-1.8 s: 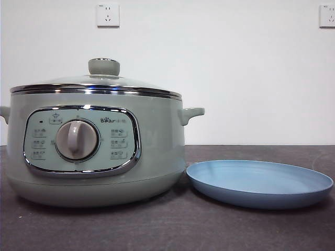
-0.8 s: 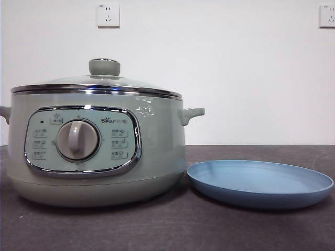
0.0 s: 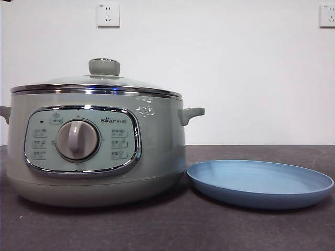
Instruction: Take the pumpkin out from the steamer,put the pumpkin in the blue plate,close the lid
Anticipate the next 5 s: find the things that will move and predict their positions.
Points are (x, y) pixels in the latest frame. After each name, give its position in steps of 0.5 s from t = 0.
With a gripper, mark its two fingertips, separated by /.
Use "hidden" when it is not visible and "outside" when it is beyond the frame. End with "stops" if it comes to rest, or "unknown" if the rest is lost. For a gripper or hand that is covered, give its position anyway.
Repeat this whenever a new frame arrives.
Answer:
glass lid with knob: (97, 83) (97, 83) (97, 83) (97, 83) (97, 83) (97, 83) (72, 41) (48, 3) hidden hidden hidden
left gripper: outside outside (36, 26)/(65, 2) (74, 42)/(109, 19) (90, 73)/(128, 63) (95, 72)/(120, 70) outside outside outside outside outside
right gripper: outside outside outside outside outside outside outside (229, 0)/(260, 18) (146, 14)/(186, 40) (88, 72)/(137, 83) (86, 133)/(127, 135)

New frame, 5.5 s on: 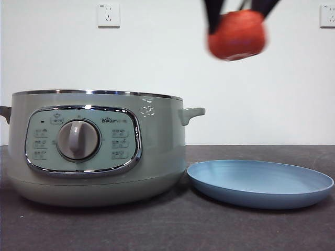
glass lid with knob: hidden (43, 0) (45, 1) (57, 12) (87, 57) (99, 82) stops
small orange pumpkin: (237, 35) (268, 76) (256, 157) (258, 169) stops
left gripper: outside outside outside outside (98, 71)/(122, 68) (98, 72)/(121, 70) outside outside outside (3, 6)/(18, 0) outside
right gripper: (212, 33)/(254, 24) (242, 77)/(287, 70) (231, 157)/(276, 151) (237, 133)/(290, 132) (258, 64)/(312, 71) (270, 45)/(324, 54) outside outside outside (326, 9)/(334, 21) (328, 12)/(334, 24)

